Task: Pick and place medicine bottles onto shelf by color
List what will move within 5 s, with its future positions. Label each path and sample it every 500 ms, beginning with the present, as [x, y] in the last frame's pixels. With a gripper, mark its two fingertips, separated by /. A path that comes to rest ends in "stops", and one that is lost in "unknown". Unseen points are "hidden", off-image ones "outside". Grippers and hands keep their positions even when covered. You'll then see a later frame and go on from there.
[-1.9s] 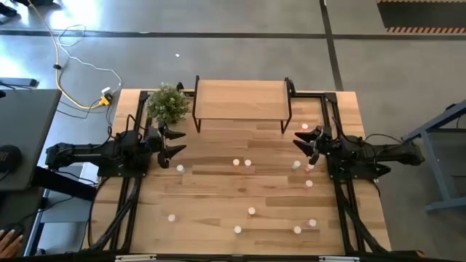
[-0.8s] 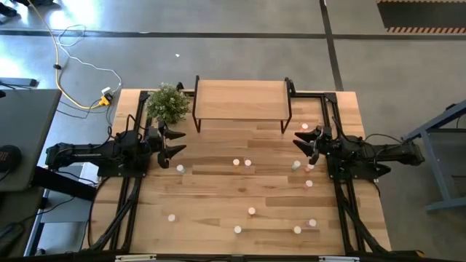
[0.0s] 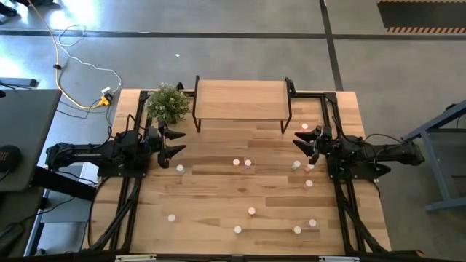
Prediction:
robot's right gripper: [292, 140]/[294, 134] [292, 140]/[294, 134] [294, 138]/[294, 133] [304, 129]/[302, 124] [289, 136]/[291, 131] [274, 152]/[279, 147] [260, 166]/[265, 160] [251, 172]/[257, 165] [247, 171]/[253, 164] [246, 170]/[251, 163] [243, 165]/[249, 159]

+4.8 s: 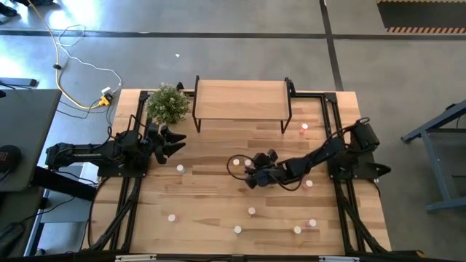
pink medicine bottle with white cap: [248, 164] [248, 164] [248, 164] [248, 164] [249, 154] [258, 122] [274, 90] [274, 85] [271, 86] stops
robot's right gripper: [245, 166]/[250, 160] [243, 165]/[249, 159] [244, 165]/[247, 161] [244, 164]/[247, 161] [246, 152]/[249, 149] [256, 119]/[259, 116] [270, 88]/[274, 85] [274, 79]/[278, 77] [265, 86]/[269, 84] stops

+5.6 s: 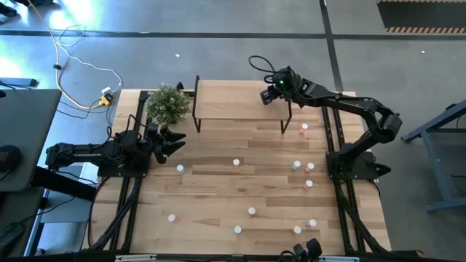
robot's left gripper: [186, 136]/[185, 143] [186, 136]/[185, 143] [186, 136]/[185, 143] [182, 139]/[182, 148] [175, 151]/[173, 160] [178, 164]/[177, 173] [182, 163]/[179, 173] [180, 163]/[183, 173] [179, 174]/[183, 183] [174, 175]/[181, 183] [175, 169]/[183, 176]
robot's right gripper: [268, 87]/[274, 85] [266, 88]/[275, 84] [265, 78]/[274, 74] [262, 74]/[272, 68] [254, 97]/[264, 92] [260, 95]/[270, 89] [270, 95]/[280, 88] [274, 97]/[283, 89] stops

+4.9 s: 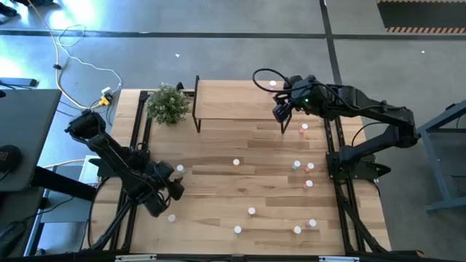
teal medicine bottle with white cap: [181, 170] [181, 170] [181, 170] [182, 170] [185, 167] [194, 159] [202, 152] [207, 148] hidden hidden hidden
robot's left gripper: [174, 170]/[182, 177] [178, 167]/[187, 173] [178, 166]/[187, 171] [181, 167]/[185, 170] [182, 169]/[186, 171] [187, 169]/[190, 172] [204, 158]/[207, 162] [213, 131]/[215, 135] [210, 91]/[212, 95] [208, 76]/[211, 80] [212, 86]/[215, 89]
robot's right gripper: [274, 98]/[283, 89] [273, 98]/[283, 89] [274, 98]/[283, 89] [274, 98]/[284, 90] [274, 98]/[284, 90] [274, 98]/[284, 90] [274, 98]/[284, 90] [274, 97]/[284, 91] [274, 97]/[284, 92] [275, 91]/[286, 86] [278, 86]/[289, 82]

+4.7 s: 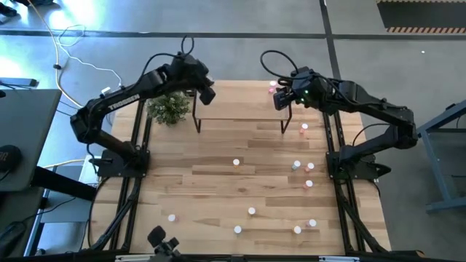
robot's left gripper: [210, 80]/[213, 84] [210, 87]/[213, 90] [209, 86]/[213, 89] [210, 86]/[213, 89] [209, 86]/[214, 90] [208, 85]/[216, 92] [204, 76]/[213, 83] [202, 95]/[208, 104] [202, 115]/[205, 125] stops
robot's right gripper: [277, 89]/[288, 84] [279, 85]/[290, 81] [279, 85]/[290, 80] [279, 85]/[290, 80] [279, 85]/[290, 80] [279, 85]/[290, 80] [276, 89]/[287, 84] [264, 121]/[272, 115] [252, 155]/[257, 146] [254, 166]/[258, 158] [247, 166]/[250, 156]

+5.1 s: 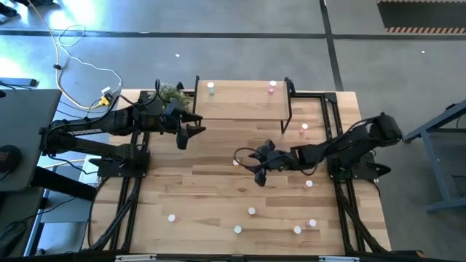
orange medicine bottle with white cap: [236, 164] [236, 164] [236, 164] [236, 164] [236, 164] [236, 163] [232, 162] [220, 139] [225, 101] [230, 87] [234, 90]
robot's left gripper: [203, 119]/[206, 128] [203, 118]/[206, 128] [202, 117]/[206, 127] [202, 116]/[206, 126] [202, 116]/[205, 126] [202, 116]/[205, 126] [202, 116]/[205, 126] [200, 108]/[204, 119] [199, 103]/[203, 113] [197, 100]/[202, 110] [197, 100]/[202, 109]
robot's right gripper: [244, 167]/[248, 157] [237, 171]/[240, 161] [235, 168]/[238, 159] [233, 169]/[236, 159] [233, 168]/[236, 161] [234, 165]/[235, 161] [229, 164]/[230, 160] [217, 138]/[219, 135] [221, 98]/[224, 95] [231, 81]/[234, 78] [231, 91]/[234, 88]

